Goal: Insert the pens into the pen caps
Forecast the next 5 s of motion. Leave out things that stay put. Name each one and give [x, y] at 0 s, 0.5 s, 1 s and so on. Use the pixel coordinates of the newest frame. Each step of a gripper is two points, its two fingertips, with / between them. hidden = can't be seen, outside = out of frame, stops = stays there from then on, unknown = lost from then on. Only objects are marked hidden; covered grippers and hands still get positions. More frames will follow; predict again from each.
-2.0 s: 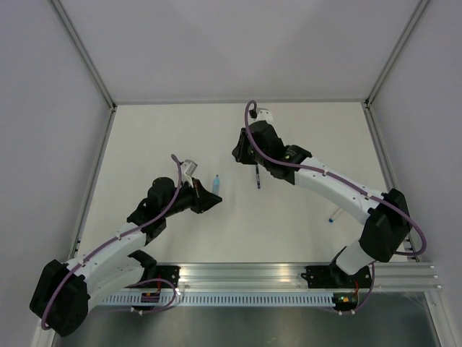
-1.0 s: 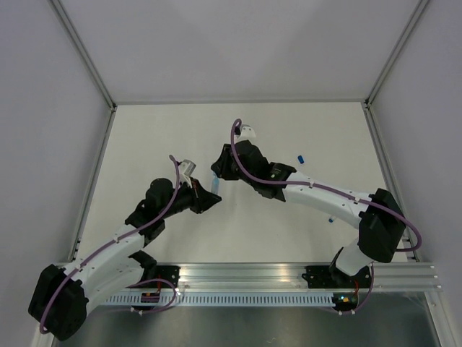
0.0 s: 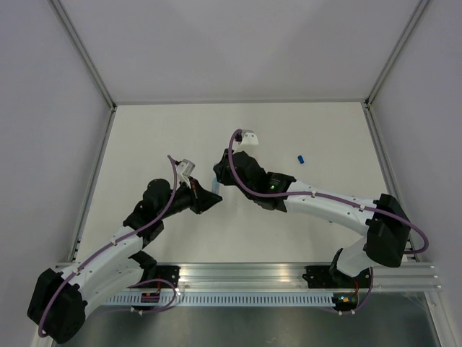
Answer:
light blue highlighter: [216, 187] [217, 187] [218, 187] [217, 188] [216, 190] [216, 191] [214, 187] [217, 190] [219, 195] stops
light blue highlighter cap: hidden [217, 163] [218, 159] [217, 169] [217, 174] [217, 178] [215, 175] hidden hidden hidden [220, 187]
robot's left gripper: [220, 196]/[221, 197] [222, 195]/[223, 196] [223, 196]/[223, 197] [222, 196]/[223, 196] [221, 200]/[221, 201] [220, 202]/[220, 202] [219, 198]/[220, 199] [223, 200]/[224, 201] [225, 204]/[225, 205] stops
robot's right gripper: [216, 167]/[221, 167] [216, 161]/[221, 161] [218, 158]/[223, 158] [216, 167]/[221, 167] [215, 174]/[220, 173] [215, 179]/[220, 179] [213, 186]/[226, 184] [214, 182]/[233, 176] [208, 168]/[225, 161] [204, 174]/[217, 168] [210, 173]/[215, 171]

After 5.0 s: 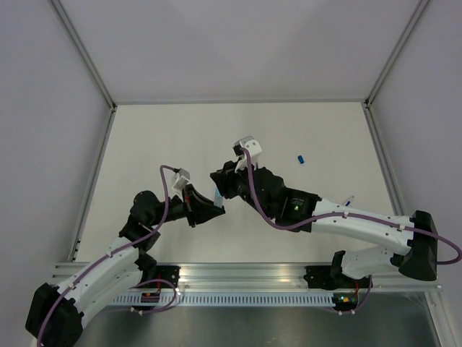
light blue highlighter: [219, 198] [219, 202] [218, 206] [217, 209] [217, 202] [226, 183] [235, 173] [243, 178] [249, 182] stops
light blue highlighter cap: [220, 187] [222, 192] [220, 195] [218, 199] [217, 192] [225, 174] [234, 164] [245, 169] [253, 172] stops
robot's left gripper: [224, 208]/[225, 209] [224, 213]/[224, 214] [222, 217]/[223, 217] [221, 221]/[221, 222] [220, 212]/[220, 212] [228, 192]/[228, 192] [241, 184]/[242, 184] [241, 186]/[244, 184] [238, 185]/[244, 183] [242, 191]/[248, 189] [243, 195]/[249, 194]
robot's right gripper: [211, 174]/[216, 172] [213, 180]/[217, 178] [212, 185]/[216, 183] [210, 190]/[213, 189] [213, 186]/[217, 185] [255, 164]/[265, 163] [261, 184]/[272, 182] stops

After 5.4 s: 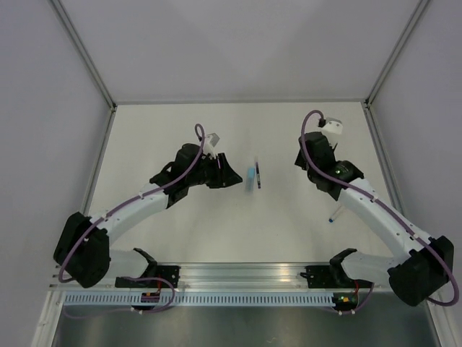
white marker with blue end: [341, 209] [341, 209] [341, 209] [341, 207] [337, 202] [303, 184] [266, 179] [253, 181] [250, 181] [251, 182] [248, 186]
robot's left gripper: [234, 180]/[241, 180] [217, 192]/[227, 193] [214, 192]/[224, 192] [213, 191]/[223, 191] [214, 190]/[224, 190] [223, 188]/[229, 188] [238, 176]/[241, 179] [246, 179]/[249, 182] [250, 178]/[252, 182] [255, 184]/[255, 184] [254, 189]/[254, 189]
robot's right gripper: [302, 155]/[315, 158] [336, 197]/[347, 205] [333, 214]/[343, 222] [331, 212]/[338, 218] [328, 210]/[329, 211] [295, 184]/[296, 184] [261, 192]/[262, 192] [252, 193]/[252, 193] [248, 194]/[248, 194] [248, 194]/[249, 194] [257, 200]/[266, 196]

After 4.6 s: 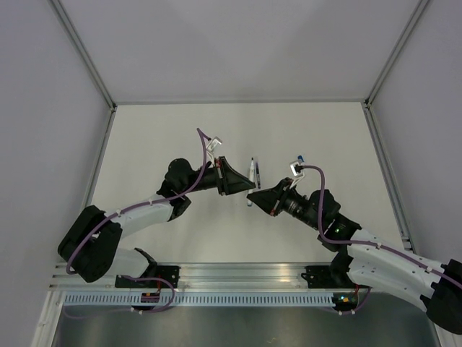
white marker with blue end: [251, 182] [247, 187] [236, 193] [231, 192] [230, 191] [230, 190] [229, 190] [229, 191] [231, 195] stops
small dark blue marker cap: [300, 159] [300, 159] hidden [300, 159] [300, 159] [300, 159] [300, 160] hidden [250, 149] [235, 158] [231, 168]
robot's left gripper: [255, 184]/[255, 184] [252, 189]/[252, 190] [236, 193]/[238, 194] [234, 193]/[235, 194] [233, 192]/[234, 193] [233, 191]/[234, 192] [232, 191]/[233, 192] [232, 191]/[233, 192] [234, 197]/[235, 198] stops
robot's right gripper: [249, 194]/[250, 194] [259, 201]/[268, 197] [281, 151]/[295, 152] [288, 161]/[300, 160] [294, 159]/[305, 157] [296, 160]/[304, 159] [300, 161]/[303, 161] [293, 164]/[294, 164] [252, 149]/[253, 149] [233, 161]/[234, 161] [230, 169]/[231, 168]

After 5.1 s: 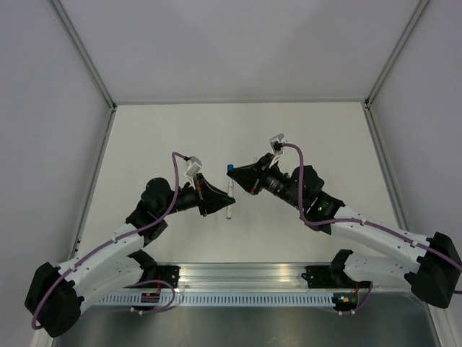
white marker with blue end: [230, 197] [229, 198] [228, 199] [228, 198] [228, 198] [228, 200] [227, 203] [226, 203] [224, 204] [227, 208] [231, 206]
small dark blue marker cap: [230, 169] [229, 176] [227, 178] [227, 177] hidden hidden hidden hidden hidden hidden hidden
robot's left gripper: [234, 197]/[235, 199] [232, 199]/[233, 200] [232, 199]/[233, 200] [232, 199]/[233, 200] [232, 199]/[233, 201] [232, 199]/[233, 201] [229, 204]/[230, 205] [226, 202]/[228, 202] [224, 202]/[226, 202] [226, 204]/[227, 205] [231, 205]/[232, 206]
robot's right gripper: [229, 171]/[230, 170] [228, 180]/[229, 179] [224, 189]/[230, 185] [221, 169]/[235, 161] [211, 168]/[224, 162] [215, 170]/[217, 169] [219, 178]/[221, 177] [222, 177]/[225, 177] [223, 181]/[226, 181] [226, 190]/[229, 190] [226, 193]/[231, 191]

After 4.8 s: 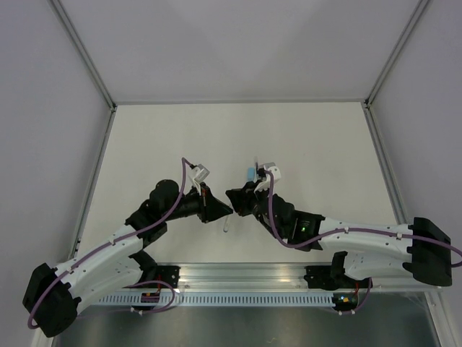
white marker with blue end: [230, 210] [232, 198] [229, 197] [226, 199] [228, 201] [230, 208] [230, 209] [228, 207] [231, 198] hidden [230, 182]
small dark blue marker cap: hidden [224, 180] [221, 180] [217, 182] [220, 185] [222, 191] [222, 192] [220, 190] [219, 181] hidden [217, 167]
robot's left gripper: [230, 207]/[231, 208] [229, 193]/[230, 194] [227, 192]/[228, 193] [225, 195]/[226, 197] [221, 193]/[225, 202] [218, 176]/[228, 187] [219, 175]/[228, 183] [225, 182]/[225, 182] [222, 174]/[222, 175] [222, 166]/[222, 166] [218, 163]/[218, 163]
robot's right gripper: [227, 192]/[229, 191] [223, 199]/[235, 192] [230, 211]/[242, 199] [221, 211]/[225, 206] [223, 211]/[224, 209] [224, 217]/[226, 215] [224, 218]/[226, 216] [223, 216]/[225, 214] [229, 204]/[231, 202] [234, 189]/[236, 186] [226, 189]/[228, 187]

